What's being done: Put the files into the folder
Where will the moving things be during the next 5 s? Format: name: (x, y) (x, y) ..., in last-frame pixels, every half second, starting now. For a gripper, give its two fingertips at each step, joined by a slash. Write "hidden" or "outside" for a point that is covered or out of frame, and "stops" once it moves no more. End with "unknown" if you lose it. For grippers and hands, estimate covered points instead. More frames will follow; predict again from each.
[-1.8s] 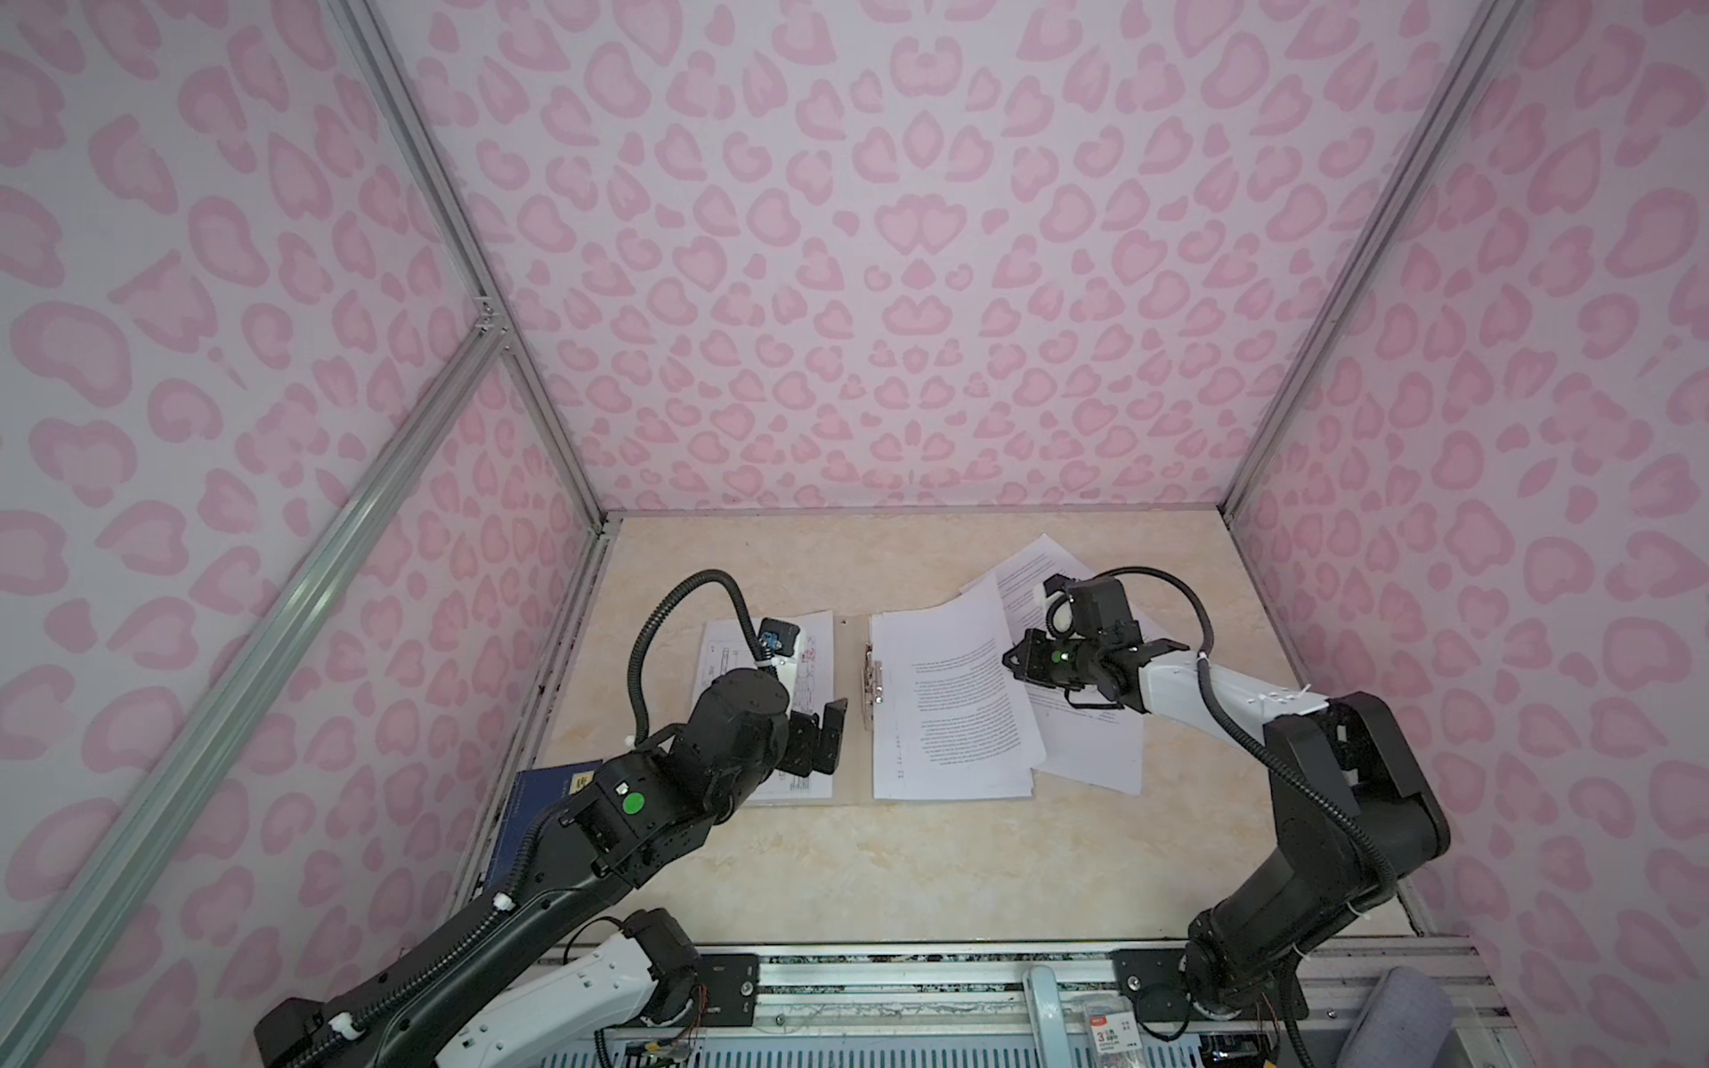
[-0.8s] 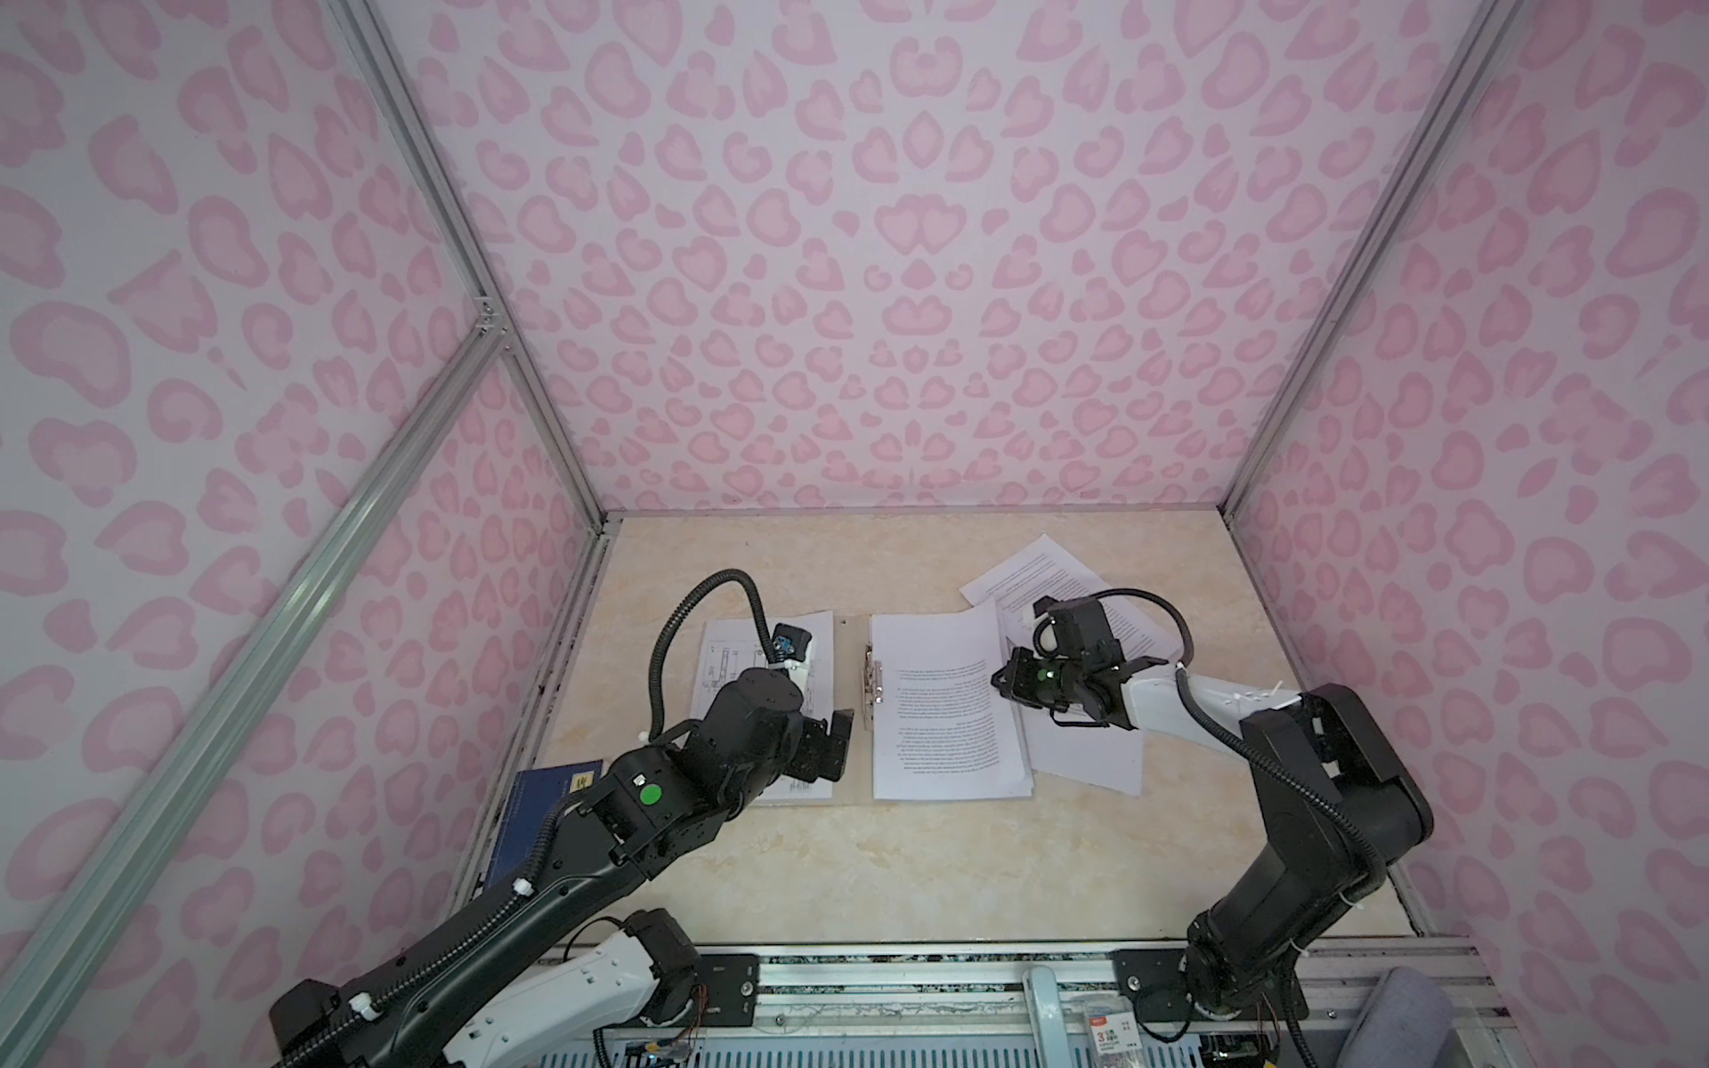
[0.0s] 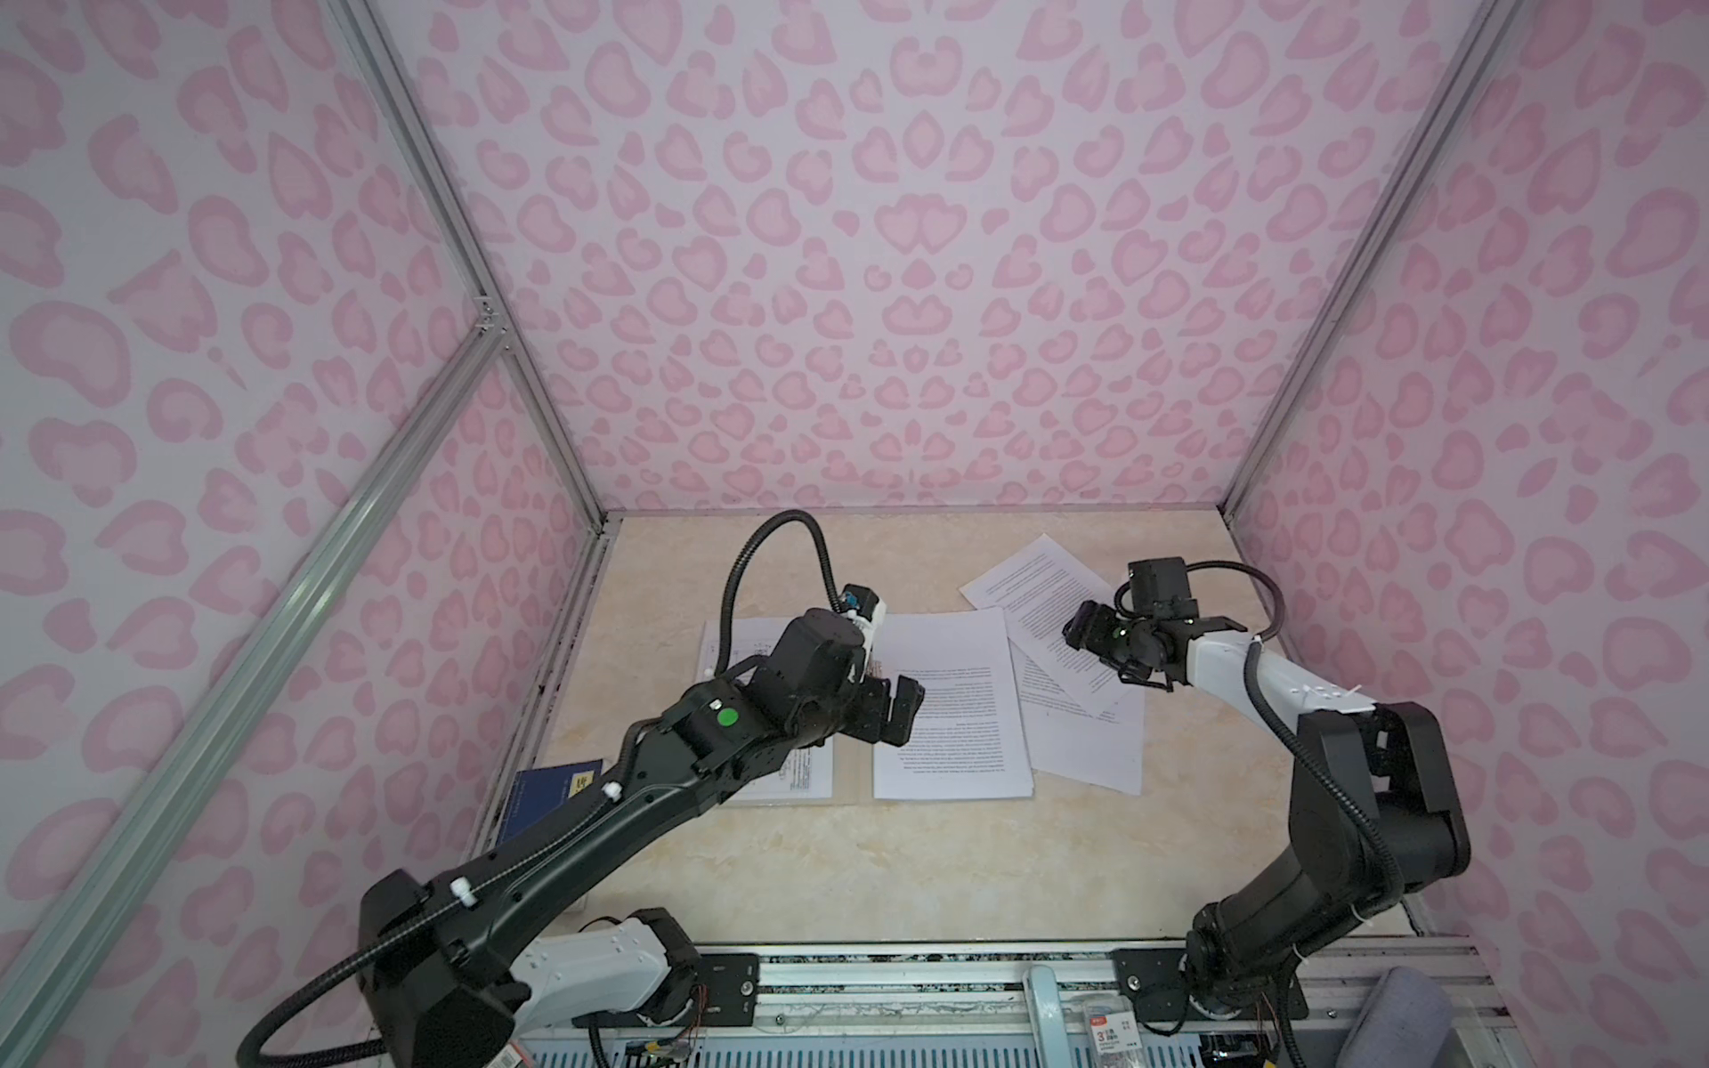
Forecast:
printed text sheet: (1063, 625) (1067, 629) (1116, 655) (1140, 667) (1123, 661) (1109, 655) (1106, 651) (1101, 648) (1107, 638) (1114, 612) (1048, 590)
half-printed text sheet: (1076, 697) (1074, 701) (1082, 724) (1087, 734) (1069, 723) (1057, 715) stops
robot's left gripper: (852, 673)/(922, 694) (1002, 675)/(1061, 694) (1073, 688)/(1127, 703) (1099, 725)/(1150, 738) (1063, 709)/(1114, 724) (1056, 708)/(1105, 727) (1056, 708)/(1104, 730) (1054, 709)/(1102, 730) (1059, 704)/(1109, 725) (1083, 627)/(1133, 657) (894, 598)/(956, 622)
robot's right gripper: (1065, 630)/(1106, 652) (1093, 630)/(1132, 651) (1150, 662)/(1188, 697) (1191, 670)/(1227, 710) (1155, 660)/(1182, 698) (1139, 644)/(1157, 684) (1127, 584)/(1142, 614) (1124, 606)/(1136, 620) (1136, 601)/(1138, 603) (1157, 576)/(1159, 577) (1010, 551)/(1013, 551)

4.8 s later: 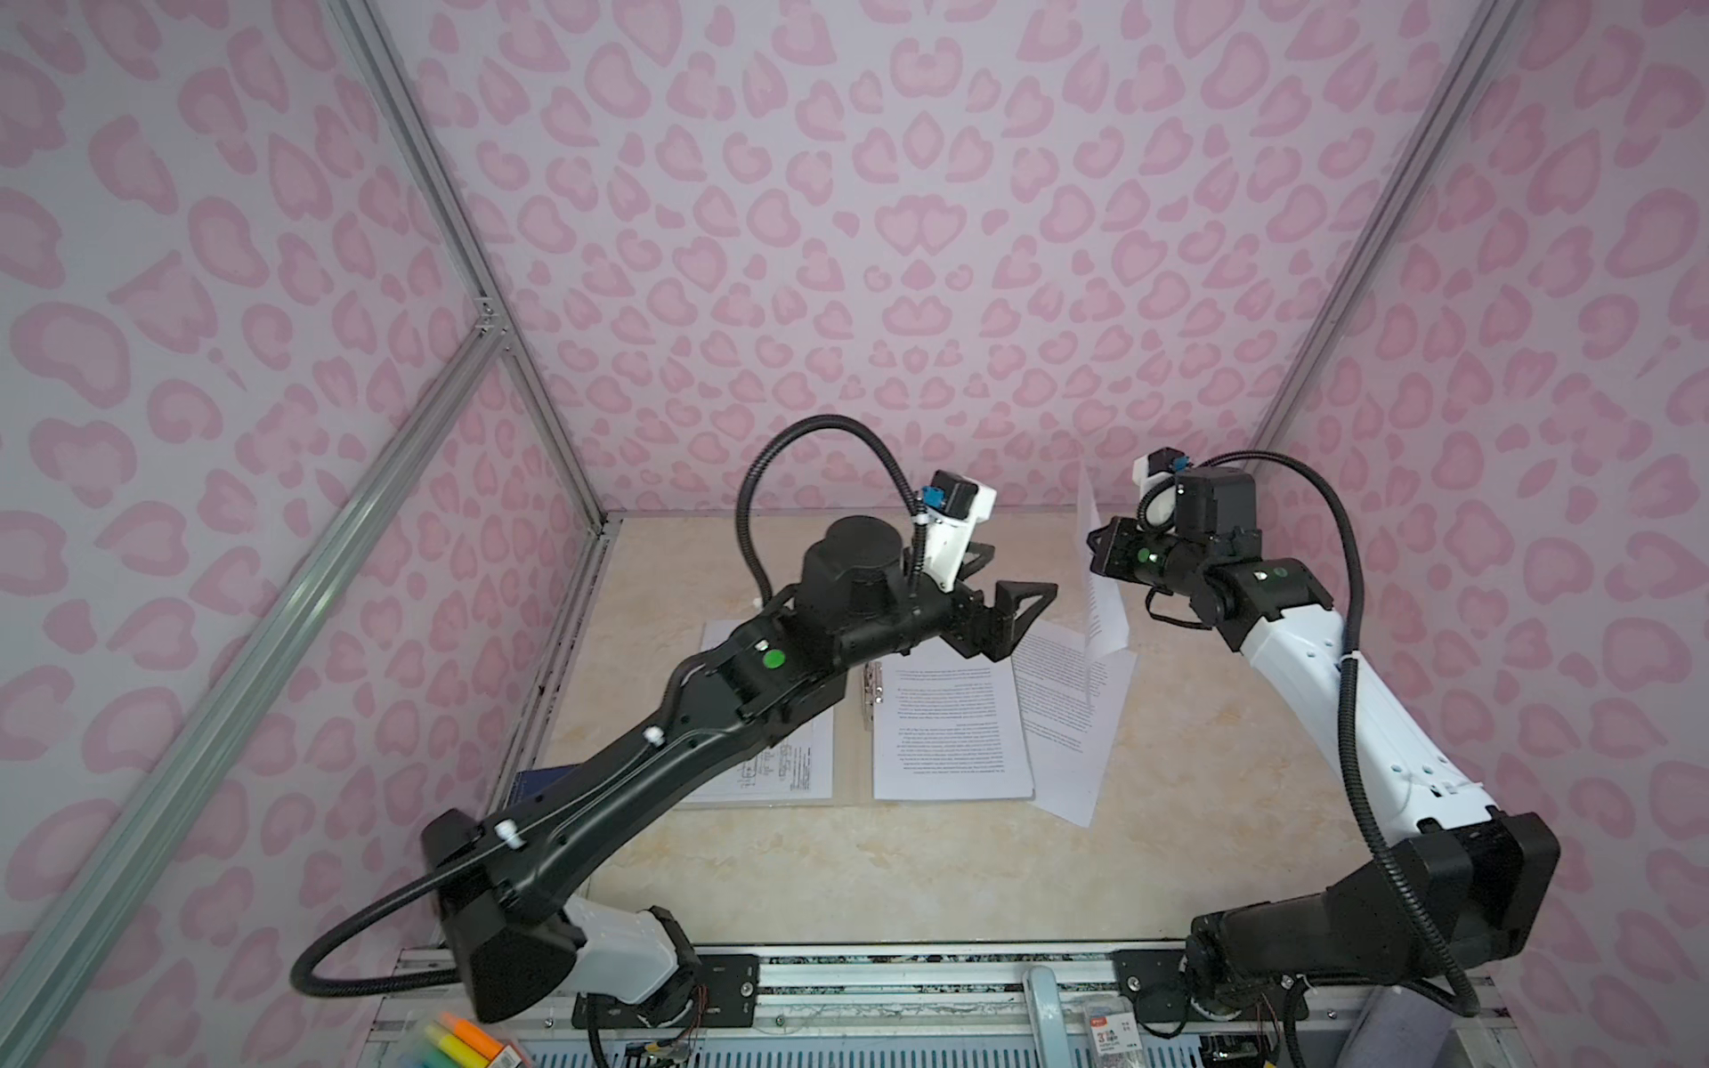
printed text sheet: (1100, 566) (969, 625) (953, 694) stops
robot's left gripper: (998, 557)/(1056, 594) (813, 663)/(881, 681) (800, 675)/(869, 693) (800, 679)/(869, 696) (800, 679)/(868, 696) (801, 680)/(870, 697) (870, 683)/(936, 701) (1054, 701)/(1114, 724) (1061, 743)/(1118, 762) stops
robot's right gripper: (1090, 537)/(1092, 538) (1017, 595)/(1019, 595) (1000, 654)/(1002, 654) (986, 658)/(988, 659) (985, 669)/(988, 669) (984, 676)/(986, 676) (1037, 642)/(1087, 663) (1113, 634)/(1155, 661) (1093, 619)/(1127, 646) (1093, 650)/(1128, 686) (1093, 675)/(1111, 702)

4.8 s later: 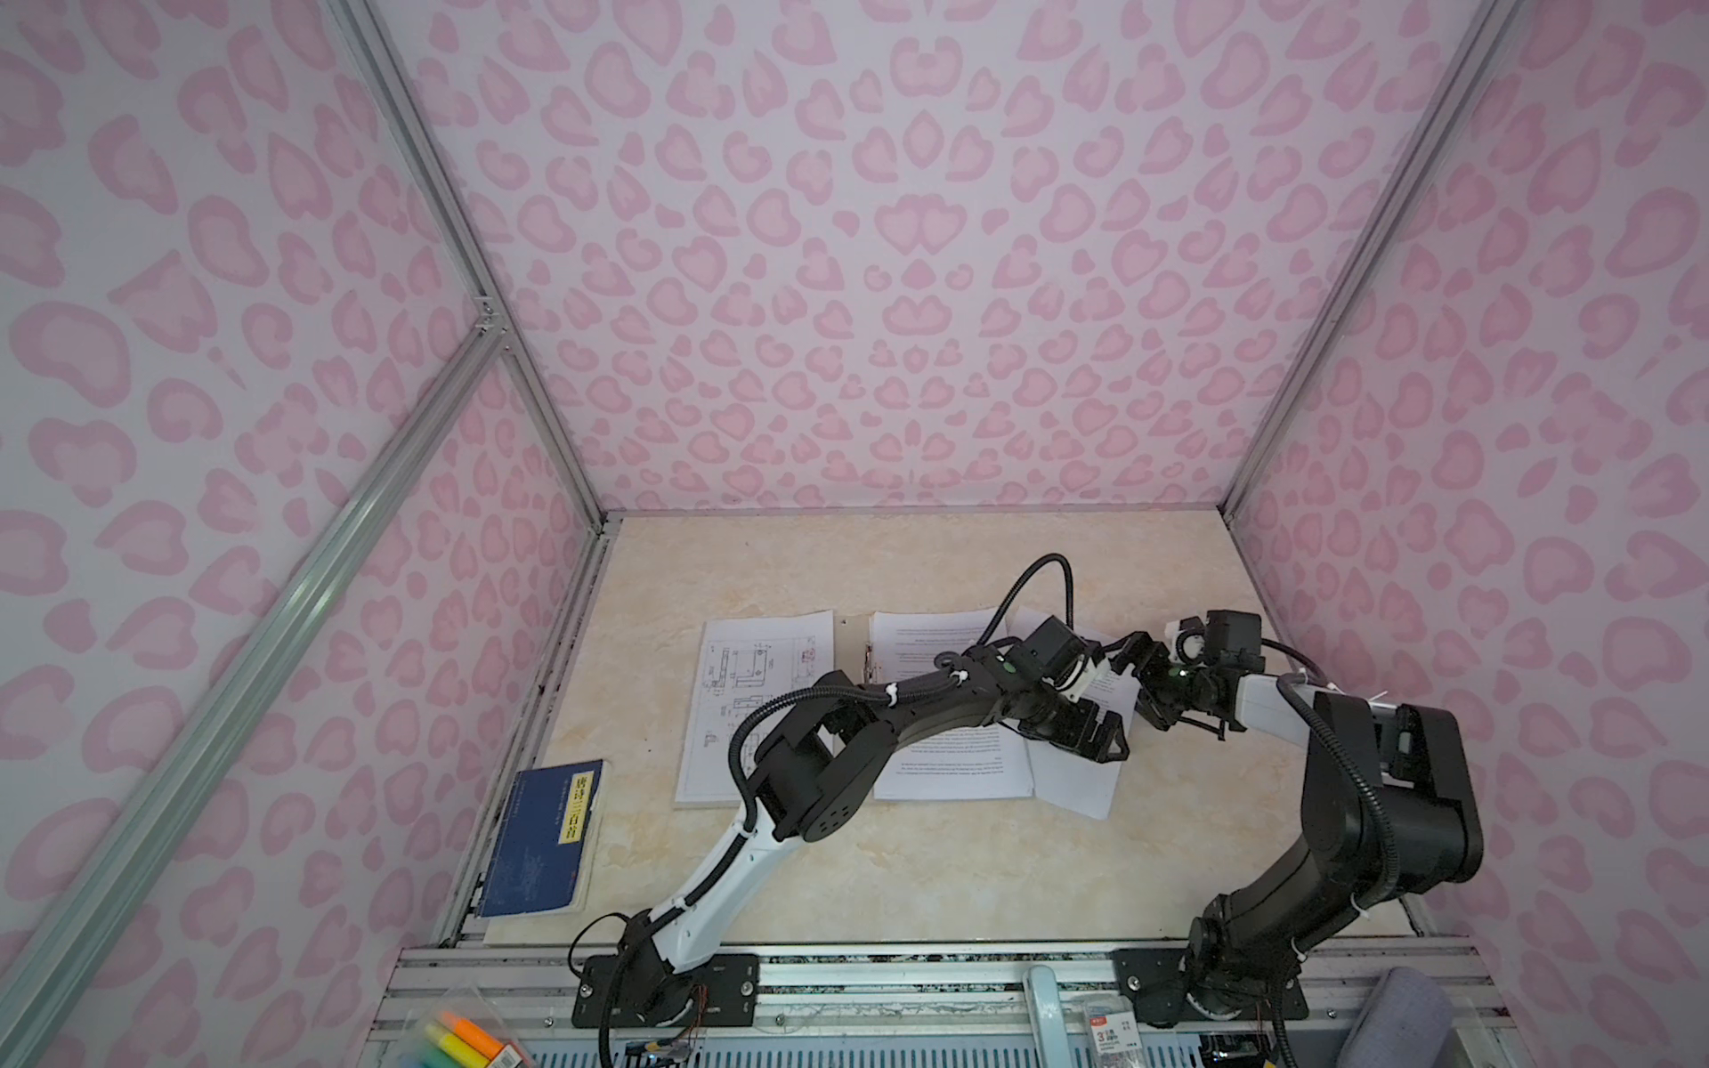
half-printed text sheet: (1058, 716) (1085, 696) (1113, 676) (1104, 611) (990, 634) (962, 682) (950, 696) stops
robot's left gripper: (1071, 742)/(1126, 759) (1070, 740)/(1125, 757) (1109, 668)/(1165, 693) (977, 612)/(1045, 654) (780, 662)/(852, 666) (779, 678)/(850, 680) (777, 689)/(847, 690) (780, 694)/(849, 694) (776, 696)/(845, 694) (690, 697)/(747, 661) (664, 721)/(716, 681)
robot's right gripper: (1093, 656)/(1121, 695) (1109, 702)/(1110, 704) (1160, 667)/(1161, 668) (1092, 576)/(1094, 577) (1025, 599)/(1026, 599) (997, 658)/(998, 658) (988, 658)/(989, 658) (983, 659)/(984, 660) (978, 665)/(979, 666) (980, 661)/(1011, 678) (996, 659)/(1034, 680)

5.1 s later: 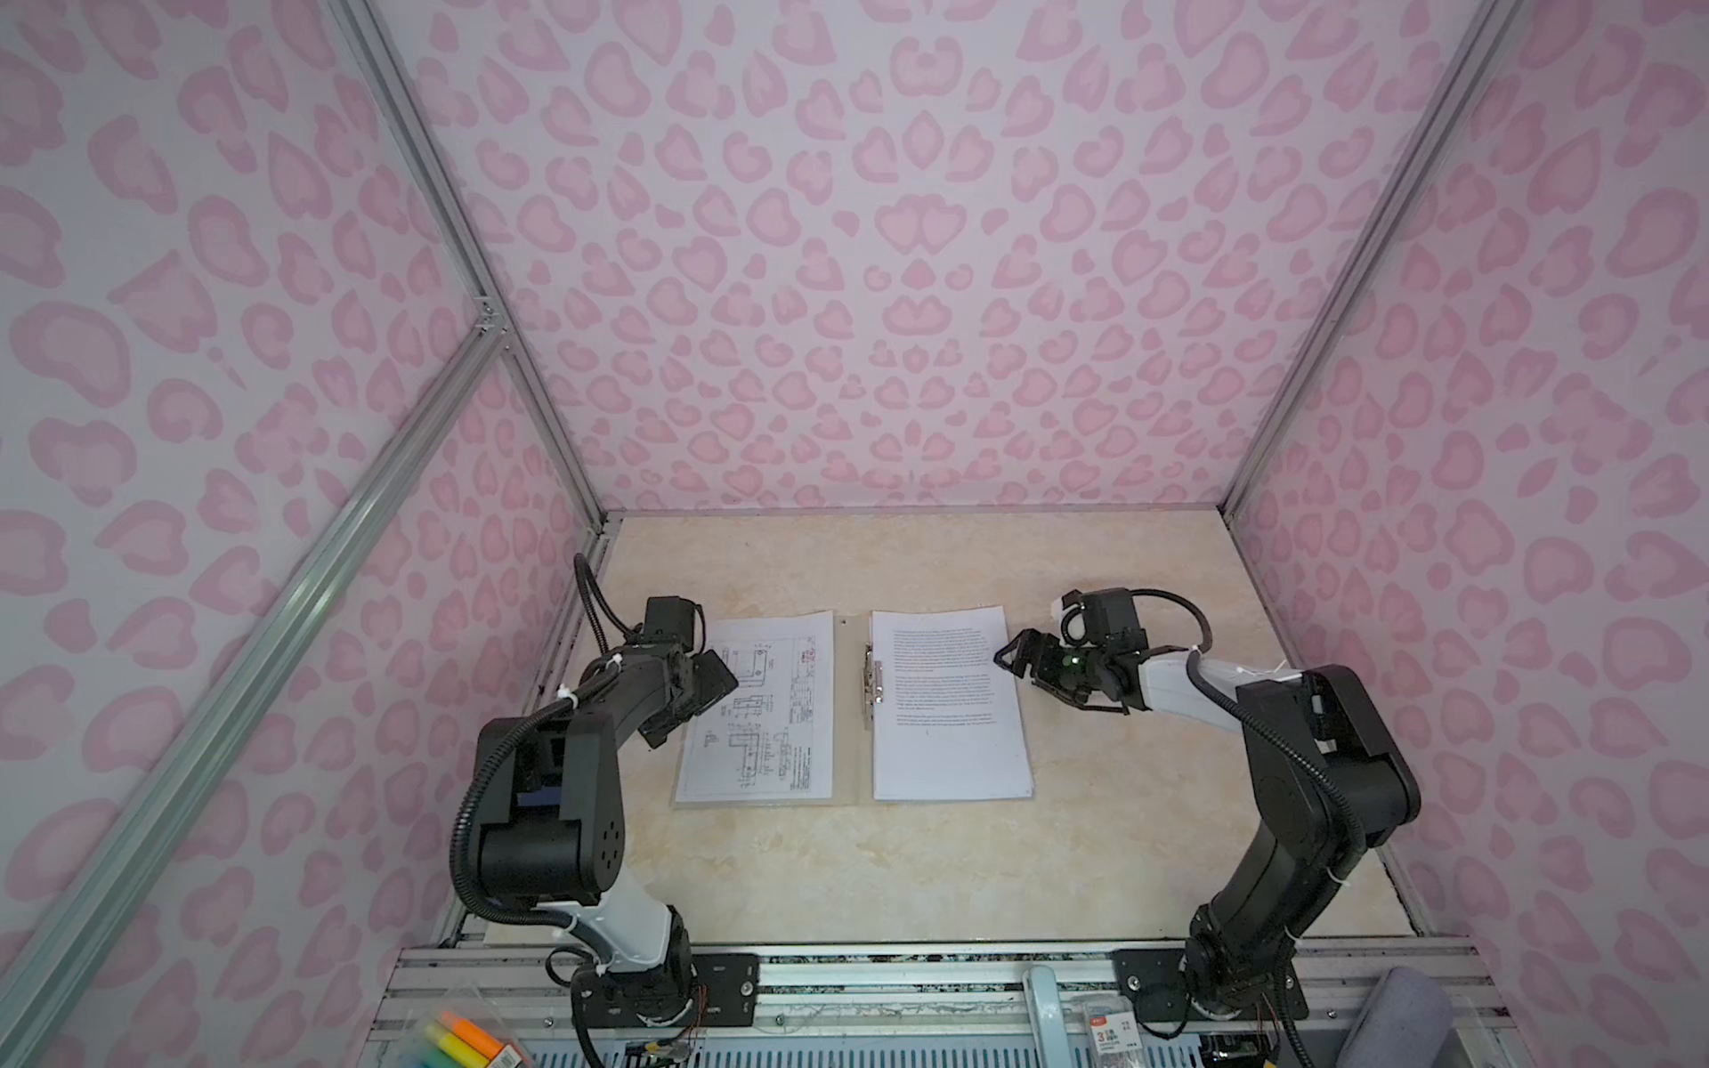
half-printed text sheet: (951, 705) (959, 702) (991, 700) stops
beige folder with metal clip: (854, 708) (865, 708) (897, 708) stops
robot's left gripper: (666, 725)/(718, 686) (698, 722)/(751, 685) (712, 727)/(768, 692) (789, 713)/(844, 691) (795, 737)/(847, 713) (794, 733)/(846, 706) (836, 685)/(880, 672) (877, 653)/(908, 643) stops
robot's right gripper: (996, 657)/(1034, 679) (1011, 636)/(1052, 661) (927, 606)/(967, 613) (883, 624)/(919, 626) (869, 640)/(900, 644) (882, 658)/(912, 662) (944, 665)/(954, 672) (916, 661)/(923, 668) (906, 665)/(915, 673) stops

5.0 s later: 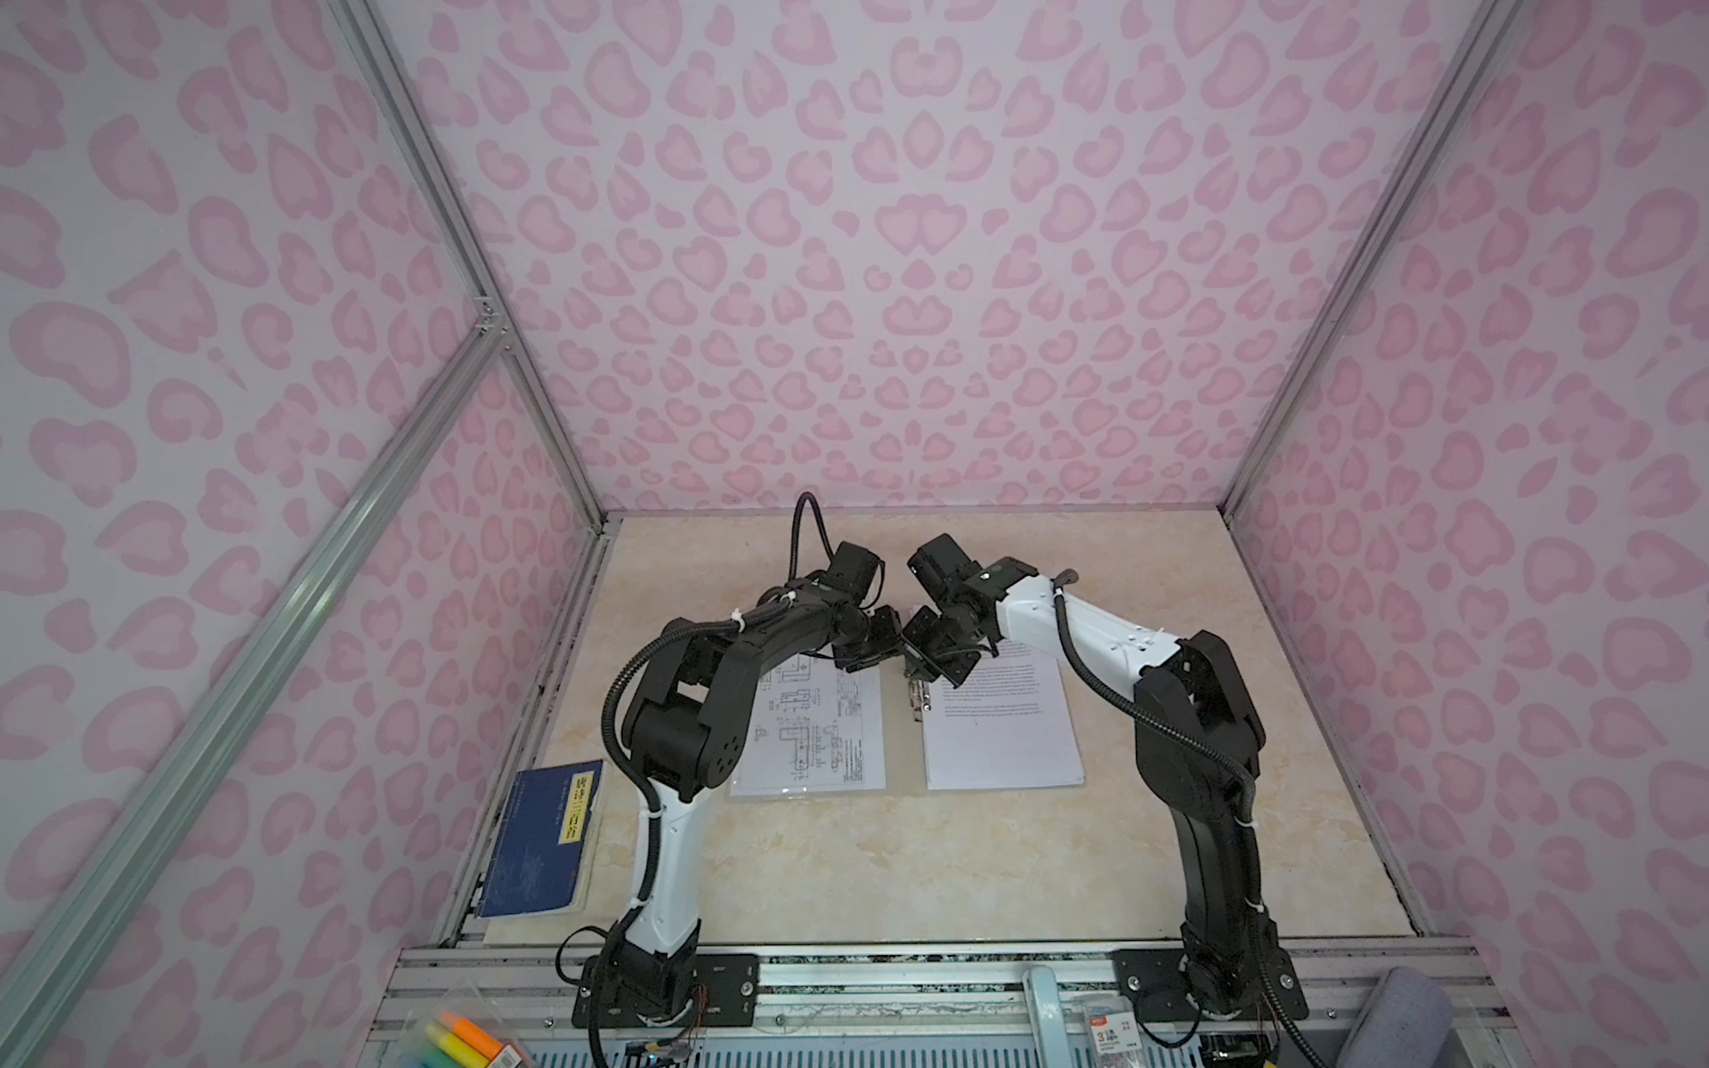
half-printed text sheet: (993, 697) (988, 681) (988, 674) (990, 666) (991, 659) (988, 659) (988, 659) (988, 659) (988, 659) (985, 660) (973, 662)
beige folder with metal clip: (900, 700) (897, 700) (899, 695) (905, 692) (907, 686) (903, 684) (903, 684) (903, 688) (903, 689) (906, 682) (920, 656)
robot's left gripper: (880, 661)/(910, 650) (864, 667)/(893, 653) (862, 668)/(890, 653) (863, 668)/(891, 652) (866, 664)/(893, 649) (866, 661)/(893, 646) (866, 659)/(894, 643) (864, 653)/(911, 632) (728, 750)/(780, 712) (749, 735)/(795, 698) (799, 617)/(840, 587)
robot's right gripper: (907, 673)/(910, 675) (917, 689)/(918, 690) (925, 708)/(926, 709) (934, 710)/(935, 711) (935, 709)/(936, 710) (928, 696)/(932, 700) (915, 684)/(932, 700) (939, 626)/(971, 649) (1034, 622)/(1080, 640) (1035, 628)/(1073, 650) (1010, 638)/(1043, 660)

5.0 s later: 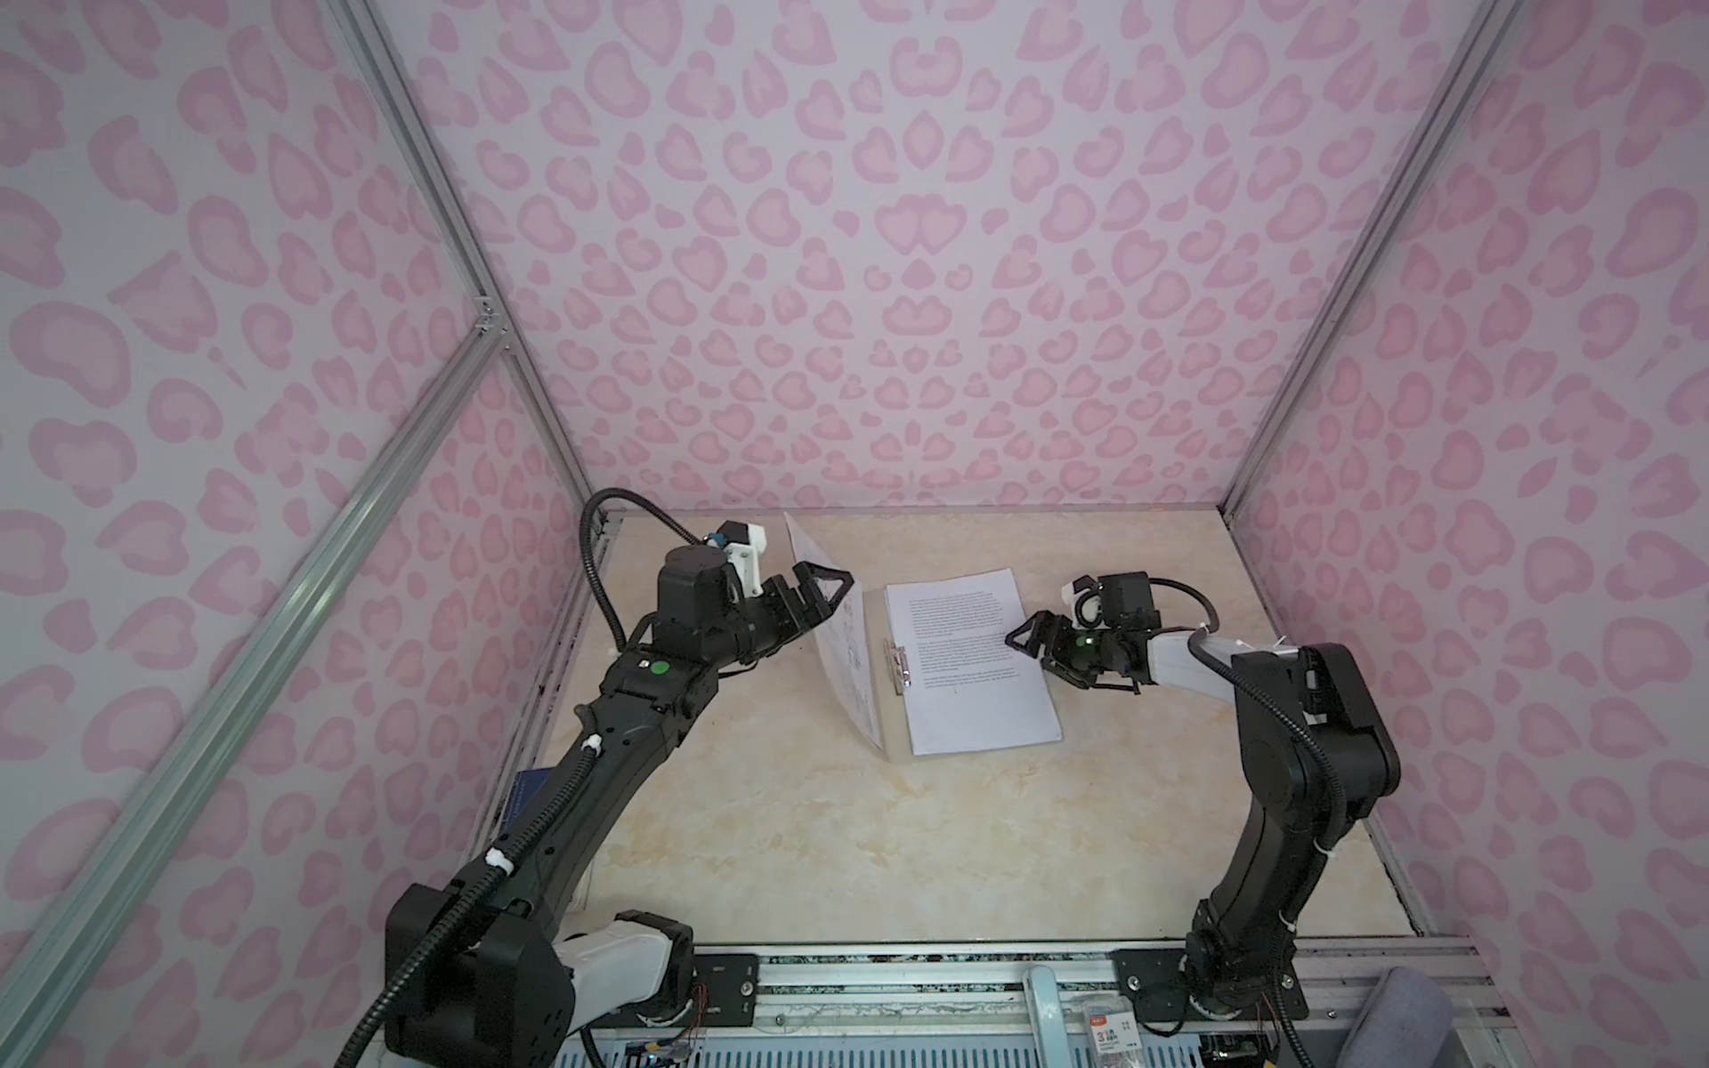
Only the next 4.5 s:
beige folder with metal clip: (921, 654) (873, 673) (873, 673) (872, 671) (871, 666) (885, 656) (914, 660) stops
robot's left gripper: (812, 609)/(853, 580) (983, 601)/(1032, 580) (724, 652)/(773, 618) (706, 673)/(755, 641) (718, 659)/(758, 624) (760, 597)/(790, 562) (931, 614)/(972, 591) (755, 589)/(813, 570) (608, 688)/(676, 659) (632, 680)/(695, 661)
robot's right gripper: (1007, 640)/(1040, 663) (1055, 605)/(1081, 639) (1016, 630)/(1047, 657) (1005, 632)/(1031, 658) (998, 626)/(1022, 650) (989, 625)/(1012, 649) (994, 608)/(1015, 636) (1100, 579)/(1148, 611) (1139, 664)/(1205, 681) (1134, 659)/(1202, 670)

